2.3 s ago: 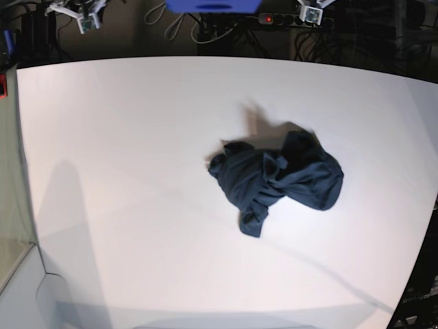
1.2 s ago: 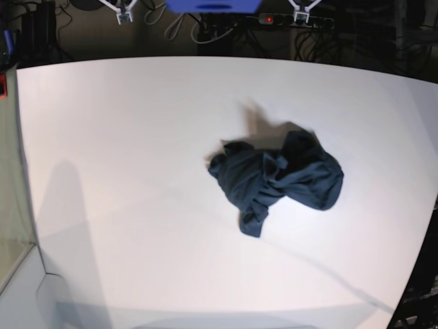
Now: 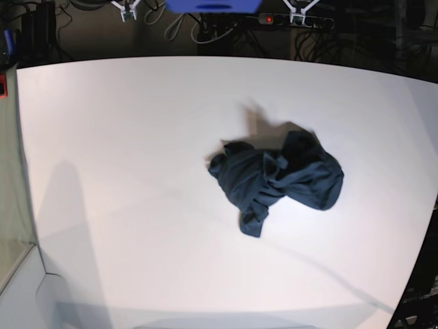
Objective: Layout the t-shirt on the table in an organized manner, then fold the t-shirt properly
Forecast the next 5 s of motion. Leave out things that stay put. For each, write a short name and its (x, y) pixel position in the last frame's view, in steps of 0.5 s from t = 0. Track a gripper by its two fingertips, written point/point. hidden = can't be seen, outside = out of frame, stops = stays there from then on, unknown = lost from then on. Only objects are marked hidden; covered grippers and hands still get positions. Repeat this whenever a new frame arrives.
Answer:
robot's left gripper: outside outside outside (289, 11)/(289, 11) (292, 33)/(292, 33) (293, 67)/(293, 67) (297, 93)/(291, 92) (297, 88)/(290, 87) (297, 77)/(289, 75) (297, 76)/(289, 74) (296, 82)/(289, 81)
robot's right gripper: outside outside (124, 2)/(124, 2) (111, 21)/(110, 21) (108, 53)/(107, 53) (126, 134)/(125, 134) (222, 149)/(216, 152) (249, 168)/(232, 177) (255, 196)/(239, 206) (252, 189)/(240, 199) (259, 199)/(257, 201)

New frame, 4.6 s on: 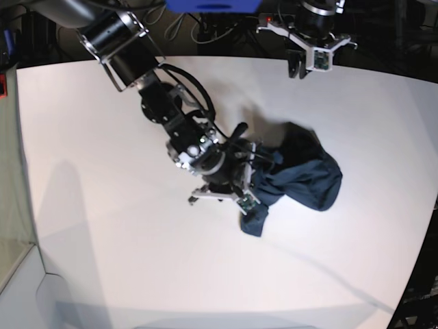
dark blue t-shirt: (278, 176) (279, 178) (270, 169) (266, 156) (264, 138) (265, 128) (265, 131) (263, 139) (252, 146) (267, 147) (262, 137)
robot's left gripper: (297, 77)/(289, 76) (296, 87)/(289, 86) (294, 108)/(287, 108) (338, 131)/(332, 133) (340, 145)/(325, 150) (294, 151)/(271, 148) (275, 144)/(260, 140) (279, 150)/(257, 145) (260, 158)/(243, 153) (266, 166)/(266, 166) (324, 167)/(324, 167)
robot's right gripper: (250, 187)/(245, 191) (258, 197)/(256, 200) (261, 207)/(258, 210) (255, 187)/(253, 189) (257, 156)/(255, 158) (267, 146)/(265, 148) (265, 150)/(262, 153) (266, 150)/(263, 153) (261, 148)/(259, 151) (257, 147)/(255, 149) (221, 166)/(219, 168)

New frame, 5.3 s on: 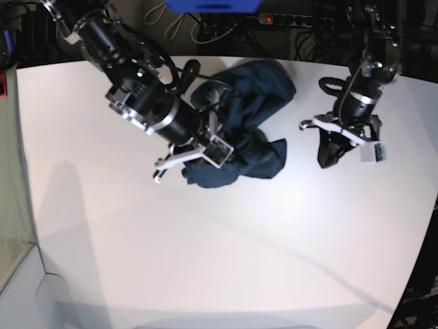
dark blue t-shirt: (240, 122) (242, 122) (245, 123) (247, 122) (249, 124) (251, 130) (254, 138) (255, 151) (248, 145) (242, 140) (240, 138)
robot's left gripper: (321, 166)/(321, 166) (292, 165)/(277, 165) (267, 162)/(251, 159) (258, 168)/(236, 161) (260, 168)/(238, 162) (260, 162)/(238, 156) (267, 168)/(246, 163) (255, 176)/(254, 175) (274, 174)/(274, 174) (286, 190)/(279, 188) (271, 201)/(248, 185)
robot's right gripper: (227, 160)/(225, 163) (229, 161)/(227, 163) (230, 161)/(229, 163) (230, 161)/(229, 163) (230, 161)/(228, 163) (226, 168)/(224, 170) (226, 166)/(224, 168) (222, 166)/(220, 168) (205, 175)/(203, 177) stops

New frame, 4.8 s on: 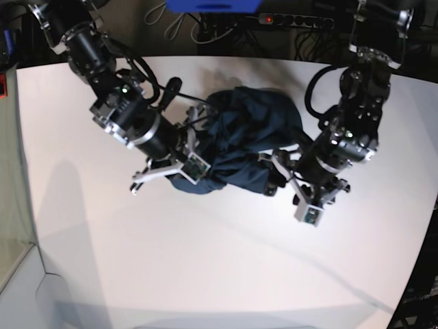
dark blue t-shirt: (240, 138) (240, 138) (239, 138) (237, 140) (237, 142) (237, 156) (253, 176) (345, 156) (363, 151) (267, 162) (246, 155)
robot's left gripper: (290, 201)/(265, 191) (245, 187)/(229, 163) (247, 197)/(231, 174) (237, 186)/(230, 176) (247, 189)/(246, 188) (296, 166)/(295, 166) (345, 176)/(344, 176) (391, 184)/(390, 184) (370, 169)/(369, 169) (251, 198)/(250, 197) (310, 190)/(309, 190)
robot's right gripper: (201, 175)/(200, 177) (201, 176)/(200, 178) (201, 175)/(200, 177) (201, 175)/(199, 177) (196, 177)/(194, 179) (170, 201)/(168, 203) (156, 214)/(154, 216) (149, 224)/(149, 225) (175, 196)/(174, 197) (119, 214)/(118, 215) (110, 216)/(109, 216)

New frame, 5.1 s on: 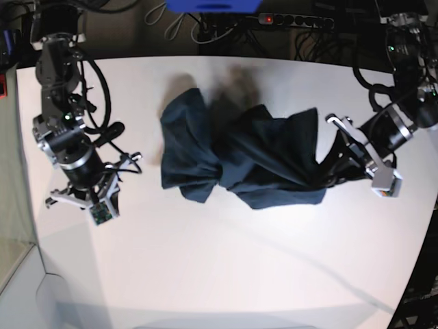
dark blue t-shirt: (245, 152) (261, 130) (264, 129) (264, 128) (261, 131) (247, 151) (239, 173) (246, 185) (243, 241) (234, 243) (220, 180)
robot's left gripper: (317, 182)/(316, 181) (350, 137)/(350, 136) (350, 127)/(349, 126) (350, 127)/(349, 126) (350, 127)/(349, 126) (375, 128)/(374, 128) (408, 140)/(407, 140) (431, 165)/(430, 166) outside (414, 233)/(413, 232) (380, 145)/(379, 144)
robot's right gripper: (116, 215)/(115, 216) (173, 198)/(171, 199) (217, 165)/(204, 179) (223, 150)/(213, 164) (209, 155)/(208, 157) (143, 206)/(141, 207) (102, 225)/(100, 225) (84, 275)/(83, 275) outside (69, 274)/(68, 274) (105, 159)/(103, 160)

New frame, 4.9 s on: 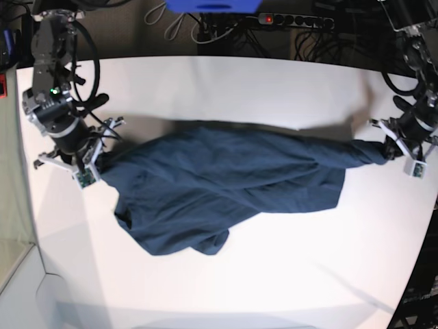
dark blue t-shirt: (220, 180) (218, 177) (219, 176) (219, 175) (217, 176) (213, 178) (211, 178) (209, 177) stops
robot's left gripper: (383, 156)/(382, 156) (387, 131)/(371, 125) (431, 141)/(411, 141) (423, 134)/(403, 134) stops
robot's right gripper: (99, 173)/(98, 174) (101, 133)/(86, 142) (66, 168)/(49, 174) (120, 182)/(105, 191) (114, 179)/(100, 186) (97, 186)/(95, 188) (98, 193)/(92, 197) (85, 193)/(64, 204) (91, 163)/(72, 175) (93, 155)/(80, 164) (76, 164)/(75, 164)

